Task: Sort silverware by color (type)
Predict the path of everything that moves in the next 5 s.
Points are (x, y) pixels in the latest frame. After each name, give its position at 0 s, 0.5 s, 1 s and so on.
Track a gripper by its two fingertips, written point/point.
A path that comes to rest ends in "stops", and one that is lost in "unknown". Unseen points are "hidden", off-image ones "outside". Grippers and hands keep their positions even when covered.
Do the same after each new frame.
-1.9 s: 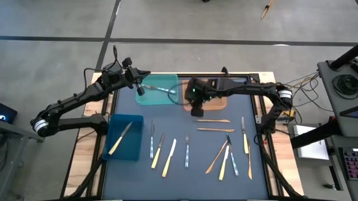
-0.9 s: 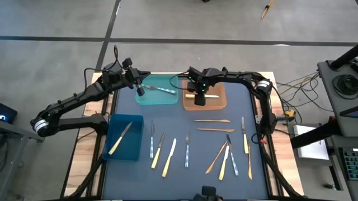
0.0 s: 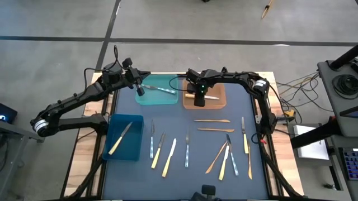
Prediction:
cream-handled knife: (202, 97) (202, 92) (194, 98) (185, 104) (179, 109) (185, 110) (189, 108) (189, 105) (189, 105) (178, 105) (159, 111)
robot's left gripper: (150, 72)/(150, 72) (149, 72)/(149, 72) (149, 82)/(149, 82) (141, 92)/(141, 92) (151, 104)/(151, 104) (163, 117)/(163, 119) (172, 111)/(173, 119) (179, 110)/(181, 117) (180, 113)/(181, 114) (177, 110)/(177, 111) (149, 116)/(150, 116)
robot's right gripper: (197, 97)/(197, 96) (197, 93)/(197, 92) (186, 91)/(186, 90) (168, 101)/(167, 100) (172, 112)/(172, 111) (183, 115)/(183, 113) (185, 110)/(184, 109) (184, 110)/(183, 109) (184, 110)/(183, 109) (185, 105)/(184, 103) (186, 101)/(186, 98)

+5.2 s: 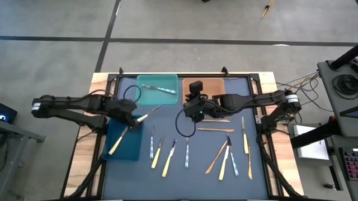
cream-handled knife: (145, 116) (129, 124) (120, 134) (120, 138) (123, 138) (126, 140) (129, 142) stops
robot's left gripper: (137, 124)/(138, 124) (114, 131)/(115, 132) (110, 139)/(110, 140) (112, 139)/(113, 140) (116, 141)/(117, 142) (116, 140)/(119, 143) (122, 135)/(124, 139) (148, 120)/(149, 123) (157, 113)/(157, 115) (161, 105)/(161, 107) (160, 102)/(160, 103)
robot's right gripper: (186, 98)/(186, 96) (186, 97)/(186, 95) (187, 98)/(187, 96) (187, 98)/(187, 96) (187, 98)/(187, 96) (187, 98)/(187, 96) (187, 98)/(187, 96) (188, 115)/(188, 113) (196, 121)/(196, 118) (201, 122)/(201, 120) (200, 118)/(200, 116)

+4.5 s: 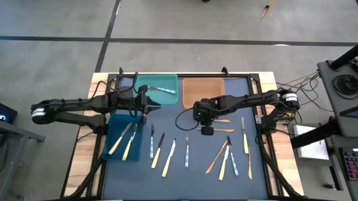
copper knife: (213, 121) (213, 121) (213, 121) (213, 121) (213, 121) (212, 121) (212, 122) (206, 119) (197, 106) (196, 89) (199, 89)
robot's left gripper: (161, 105)/(161, 107) (160, 102)/(160, 103) (160, 107)/(159, 109) (160, 106)/(160, 107) (160, 101)/(160, 102) (160, 101)/(160, 102) (160, 101)/(160, 102) (160, 101)/(160, 102) (158, 95)/(159, 97) (152, 87)/(153, 89) (150, 82)/(150, 84)
robot's right gripper: (201, 122)/(201, 120) (200, 118)/(200, 116) (203, 121)/(203, 117) (212, 123)/(212, 119) (209, 122)/(209, 119) (209, 123)/(209, 121) (209, 122)/(209, 121) (203, 119)/(203, 119) (189, 105)/(189, 105) (192, 88)/(192, 88) (202, 86)/(202, 86)

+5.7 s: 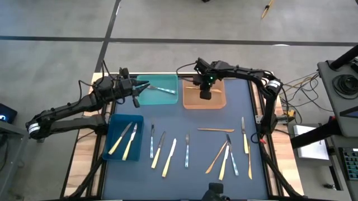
robot's left gripper: (149, 82)/(150, 83) (149, 81)/(149, 83) (149, 80)/(149, 82) (147, 77)/(148, 79) (147, 77)/(148, 78) (147, 77)/(148, 78) (147, 77)/(148, 78) (149, 82)/(149, 83) (155, 90)/(156, 91) (160, 103)/(160, 104) (160, 103)/(160, 105)
robot's right gripper: (200, 89)/(201, 89) (200, 90)/(200, 90) (199, 90)/(199, 90) (199, 91)/(199, 90) (198, 90)/(198, 90) (198, 90)/(198, 90) (198, 91)/(198, 89) (195, 89)/(196, 87) (187, 99)/(187, 98) (187, 119)/(188, 117) (203, 138)/(205, 135)

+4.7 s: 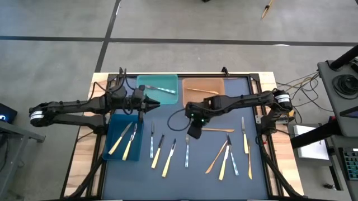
blue-handled knife: (233, 155) (233, 155) (233, 155) (233, 155) (233, 155) (233, 155) (233, 155) (232, 155) (232, 154) (231, 153) (221, 142)
robot's right gripper: (193, 128)/(194, 126) (206, 142)/(208, 139) (216, 152)/(216, 148) (214, 150)/(216, 146) (213, 147)/(217, 143) (228, 155)/(232, 152) (232, 157)/(236, 155) (232, 156)/(235, 155) (233, 155)/(233, 155) (232, 153)/(232, 153) (219, 146)/(219, 146)

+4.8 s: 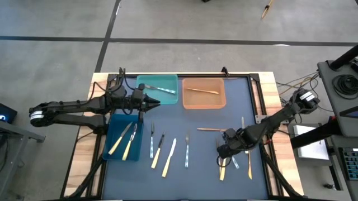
blue-handled knife: (230, 152) (207, 128) (187, 102) (179, 88) (178, 80) (178, 78) (177, 79) (177, 79) (177, 78) (177, 78) (169, 76)
robot's left gripper: (160, 102)/(160, 104) (160, 102)/(160, 103) (159, 96)/(159, 98) (157, 83)/(158, 85) (153, 74)/(156, 78) (156, 68)/(161, 74) (162, 66)/(166, 72) (165, 68)/(169, 74) (168, 70)/(172, 76) (168, 67)/(171, 73) (173, 69)/(173, 69)
robot's right gripper: (229, 150)/(229, 150) (201, 131)/(202, 131) (185, 98)/(185, 98) (178, 84)/(178, 84) (173, 79)/(173, 79) (175, 76)/(176, 76) stops

